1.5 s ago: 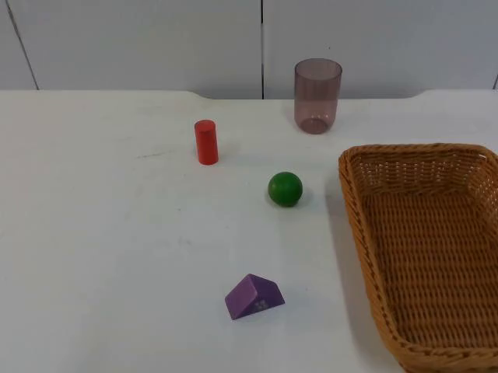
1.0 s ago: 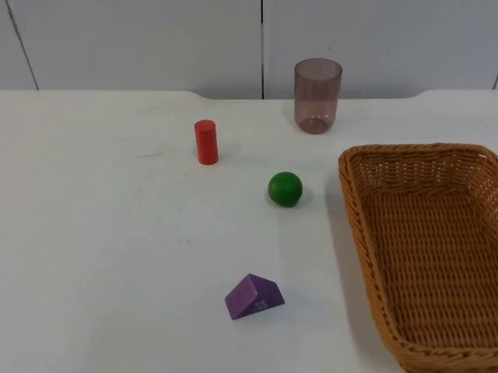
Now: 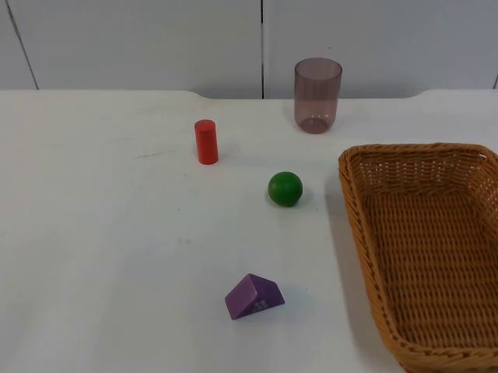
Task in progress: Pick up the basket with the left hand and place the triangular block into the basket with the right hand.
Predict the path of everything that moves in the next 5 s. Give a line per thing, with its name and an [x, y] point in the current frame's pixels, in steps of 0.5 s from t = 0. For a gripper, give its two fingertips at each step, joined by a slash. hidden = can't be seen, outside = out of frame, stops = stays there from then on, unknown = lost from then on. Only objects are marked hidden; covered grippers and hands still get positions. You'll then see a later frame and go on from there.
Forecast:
brown wicker basket: [445, 253] [445, 253] [445, 253] [445, 253] [445, 253] [445, 253] [447, 254] [460, 250] [474, 213] [442, 171] [265, 188]
robot's left gripper: outside [44, 166]/[127, 152] [233, 174]/[315, 166] [308, 226]/[390, 216] [319, 249]/[399, 236] [331, 250]/[410, 239] [353, 264]/[410, 258] [384, 271]/[394, 268] [399, 207]/[409, 203] [347, 189]/[358, 185] [166, 191]/[175, 186]

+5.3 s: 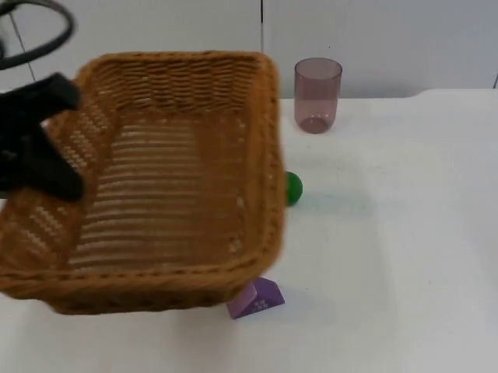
brown wicker basket: [148, 185] [23, 173] [19, 186] [19, 186] [18, 187] [18, 190] stops
purple triangular block: [254, 297] [254, 297] [254, 297] [254, 297] [254, 297] [254, 297] [254, 297] [254, 297] [331, 204] [374, 122] [274, 88]
robot's left gripper: [58, 193]/[68, 188] outside outside outside outside outside stops
robot's right gripper: outside outside outside [474, 201]/outside [329, 285]/[330, 204] [308, 309]/[298, 230] [266, 318]/[257, 247] [250, 315]/[245, 276] [290, 277]/[288, 251] [387, 116]/[401, 96] [366, 96]/[383, 79]

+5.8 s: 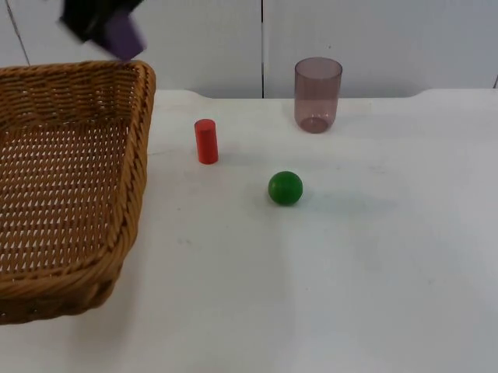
brown wicker basket: [16, 194] [16, 194] [15, 194] [23, 193] [71, 188] [96, 240] [99, 265] stops
purple triangular block: [115, 34] [77, 144] [80, 172] [86, 171] [125, 170] [143, 226] [144, 254] stops
robot's left gripper: outside outside outside outside outside [9, 258]/[17, 254] [3, 291]/[34, 278] outside outside outside outside
robot's right gripper: [78, 21]/[105, 8] [43, 144]/[70, 129] outside outside outside outside outside outside outside outside outside

